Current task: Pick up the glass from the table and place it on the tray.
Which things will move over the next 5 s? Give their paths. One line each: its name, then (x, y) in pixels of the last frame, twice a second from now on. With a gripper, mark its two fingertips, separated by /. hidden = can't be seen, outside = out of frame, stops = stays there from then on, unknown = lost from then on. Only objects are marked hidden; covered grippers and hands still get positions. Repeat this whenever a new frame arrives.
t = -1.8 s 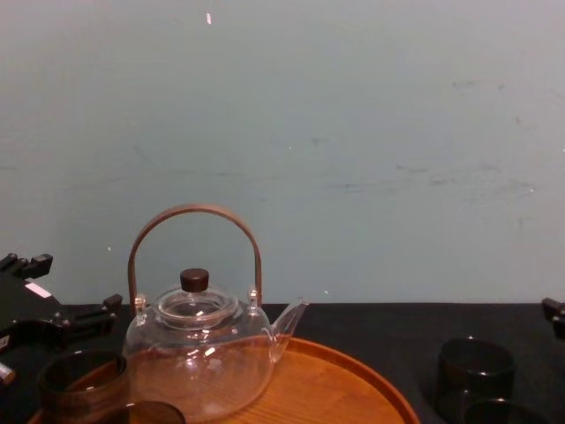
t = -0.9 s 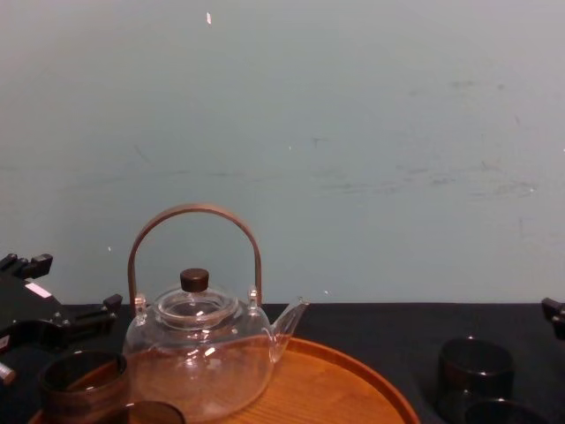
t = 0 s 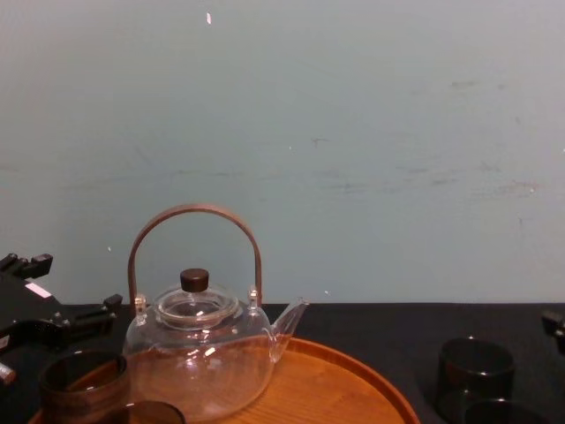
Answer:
right gripper: (545, 321)/(563, 288) outside (557, 412)/(563, 369) outside outside outside (485, 422)/(549, 412) (476, 422)/(529, 416) (470, 422)/(516, 417) (470, 422)/(513, 415) (470, 422)/(513, 410)

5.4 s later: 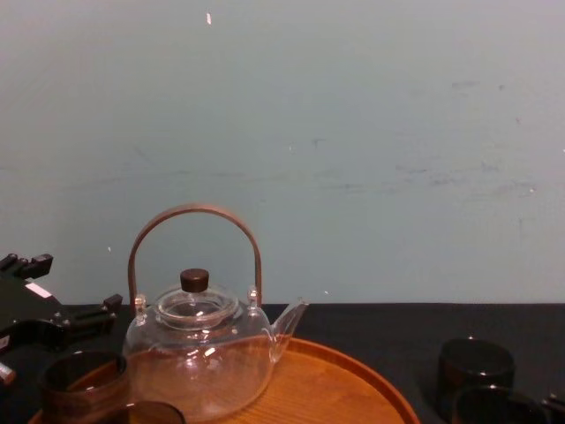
dark amber glass: (500, 412) (460, 402) (395, 397) (335, 400) (309, 410) (304, 415) hidden hidden (298, 422) stops
right gripper: (470, 422)/(513, 402) (426, 422)/(475, 382) (359, 422)/(409, 377) (301, 422)/(349, 383) (279, 422)/(326, 401) (273, 422)/(321, 411) (266, 422)/(323, 410) (275, 417)/(335, 381) (288, 407)/(350, 345) outside outside

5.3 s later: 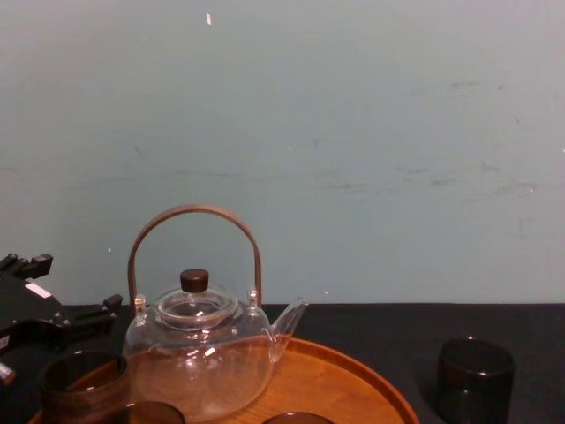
dark amber glass: (475, 382) (475, 382) (475, 382) (473, 382) (472, 382) (472, 382) (472, 382) (472, 381) (472, 380) (455, 351) (397, 350)
right gripper: outside outside (448, 376)/(529, 347) (445, 373)/(506, 345) (441, 376)/(497, 349) (440, 377)/(495, 350) (441, 376)/(494, 349) (442, 375)/(494, 349) (443, 374)/(495, 347) (425, 344)/(478, 314) (367, 345)/(419, 308)

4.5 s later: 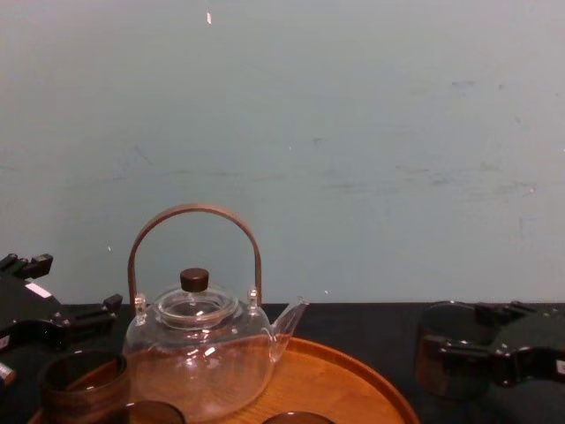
dark amber glass: (455, 351) (397, 350) (363, 366) (348, 376) (345, 384) (343, 390) stops
right gripper: (425, 344)/(478, 314) (367, 345)/(419, 308) (333, 364)/(383, 324) (318, 376)/(369, 333) (316, 382)/(368, 336) (316, 382)/(369, 335) (323, 357)/(376, 313) (393, 337)/(446, 299) (463, 318)/(517, 285) (500, 322)/(553, 291) (513, 338)/(563, 307)

